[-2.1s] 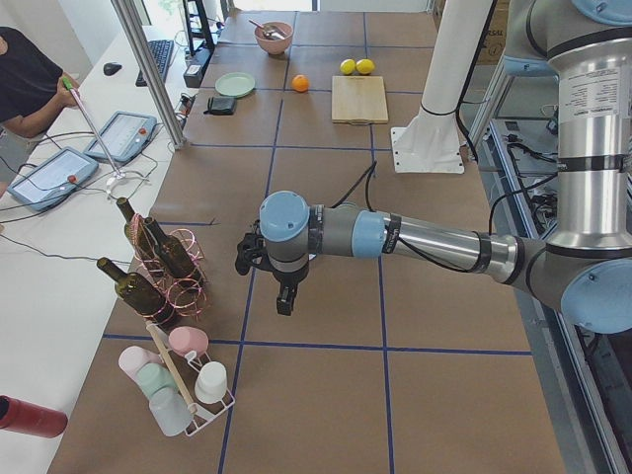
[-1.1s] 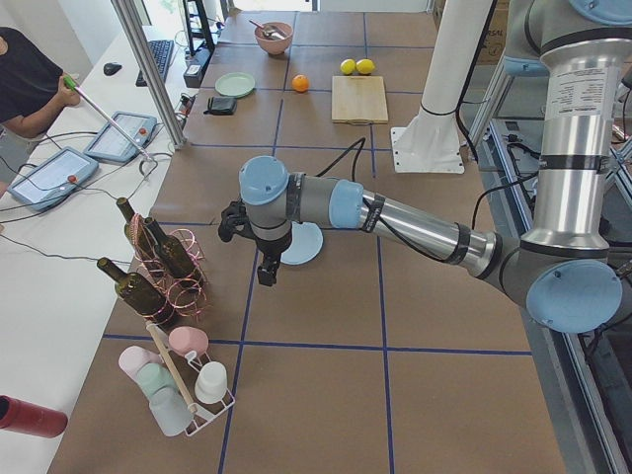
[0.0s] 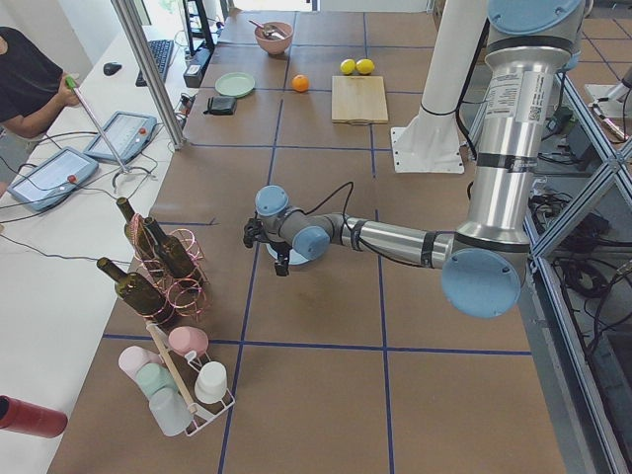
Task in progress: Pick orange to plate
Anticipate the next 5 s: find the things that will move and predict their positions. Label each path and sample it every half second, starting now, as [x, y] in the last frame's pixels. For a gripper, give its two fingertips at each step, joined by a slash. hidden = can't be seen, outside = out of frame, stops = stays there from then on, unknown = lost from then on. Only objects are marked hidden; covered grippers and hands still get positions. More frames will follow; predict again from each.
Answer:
light blue plate: [295, 243] [295, 240] [295, 231] [298, 199] [301, 167] [303, 148] stops
reacher stick with green handle: [102, 133] [108, 126] [113, 120] [108, 126] [103, 132] [103, 133] [110, 127] [113, 124] [107, 130] stops
left gripper: [279, 275]/[284, 272] [284, 265]/[289, 262] [287, 251]/[293, 249] [287, 217]/[293, 216] [287, 184]/[293, 183] [290, 163]/[295, 162] [295, 160]/[300, 159] [299, 157]/[304, 156] stops
right gripper: outside outside outside outside outside outside outside [306, 56]/[306, 52] [305, 73]/[305, 69] [303, 80]/[303, 75] [300, 84]/[301, 79]

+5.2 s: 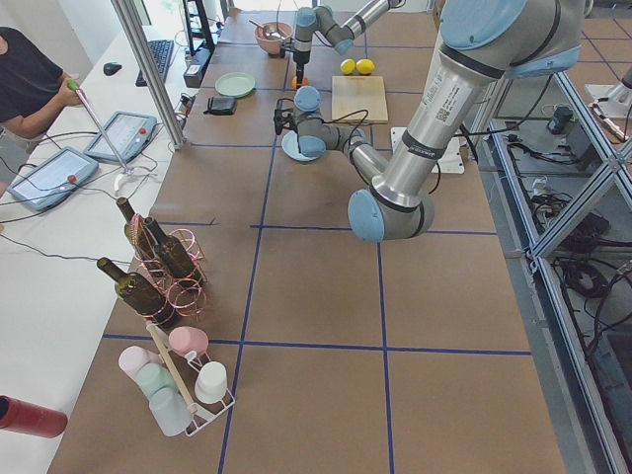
orange: [300, 83] [298, 91] [299, 110] [302, 133] [305, 139] stops
reacher stick with green handle: [103, 133] [110, 126] [111, 126] [98, 139] [99, 138] [104, 133] [109, 128] [115, 122] stops
left gripper: [299, 155]/[305, 153] [306, 152]/[312, 150] [316, 153]/[322, 151] [323, 154]/[329, 152] [323, 154]/[329, 152] [310, 175]/[316, 174] [292, 204]/[297, 203] [275, 232]/[279, 233] [268, 257]/[274, 258] [262, 283]/[269, 284] [256, 300]/[264, 301]
right gripper: [299, 86]/[300, 80] [298, 94]/[299, 88] [296, 114]/[301, 108] [296, 138]/[307, 132] [299, 143]/[312, 136] [296, 117]/[306, 111] [291, 80]/[297, 75] [286, 42]/[287, 39] outside outside outside

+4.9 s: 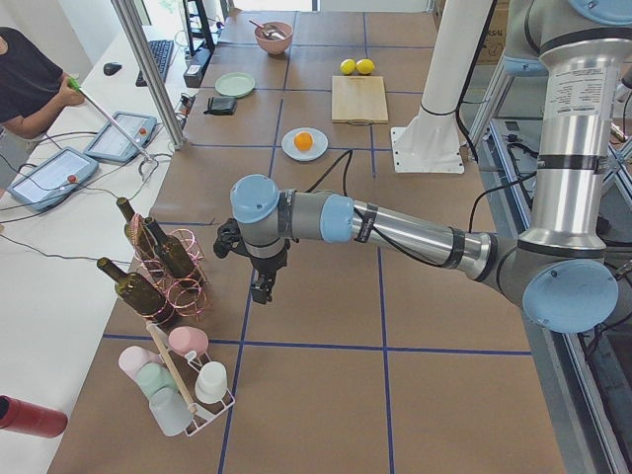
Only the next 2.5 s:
left gripper: [257, 301]/[265, 302] [254, 296]/[262, 297] [255, 300]/[263, 301] [258, 312]/[266, 314] stops

